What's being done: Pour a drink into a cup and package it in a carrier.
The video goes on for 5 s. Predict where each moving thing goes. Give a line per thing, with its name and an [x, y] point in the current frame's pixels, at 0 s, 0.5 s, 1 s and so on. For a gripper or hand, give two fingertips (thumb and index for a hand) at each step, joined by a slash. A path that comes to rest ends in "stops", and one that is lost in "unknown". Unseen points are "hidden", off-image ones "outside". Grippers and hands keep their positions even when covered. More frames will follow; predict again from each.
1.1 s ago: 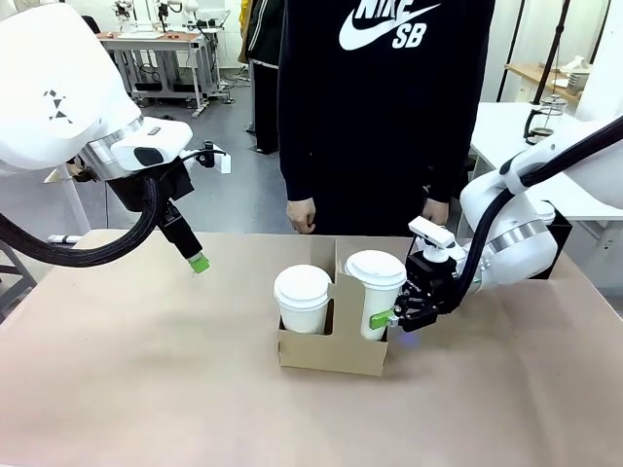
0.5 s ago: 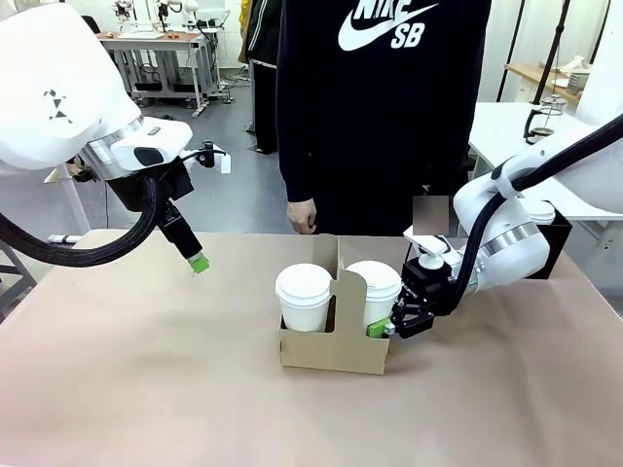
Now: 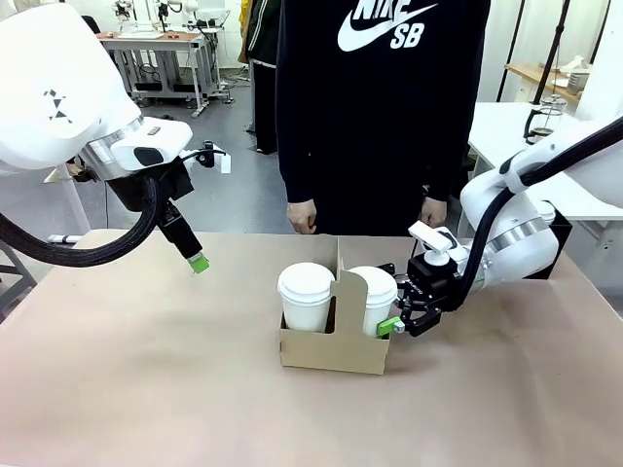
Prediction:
white lidded paper cup: [369, 307] [369, 307] [369, 307] [369, 307] [369, 307] [369, 307] [371, 297] [392, 236] [421, 169] hidden hidden
white lidded paper cup: [307, 302] [307, 302] [307, 302] [307, 302] [307, 302] [307, 302] [309, 289] [348, 232] [423, 167] [476, 151] [528, 136]
brown cardboard cup carrier: [335, 316] [335, 316] [335, 316] [335, 316] [335, 316] [335, 316] [336, 306] [367, 246] [434, 174] [486, 158] [538, 142]
hand on the left: [314, 228]/[309, 233] [313, 228]/[308, 233] [313, 228]/[308, 233] [312, 228]/[307, 233] [320, 226]/[315, 233] [340, 245]/[322, 254] [353, 246]/[334, 255] [387, 191]/[377, 197] [455, 128]/[447, 134] [507, 115]/[508, 120] [560, 101]/[568, 105]
hand on the right: [421, 225]/[425, 233] [418, 230]/[422, 235] [417, 230]/[422, 235] [417, 230]/[422, 235] [418, 230]/[422, 234] [419, 219]/[418, 224] [413, 204]/[409, 209] [403, 191]/[400, 197] outside outside outside
robot's right gripper: [351, 298]/[378, 329] [396, 293]/[420, 324] [482, 282]/[483, 308] [518, 266]/[505, 278] stops

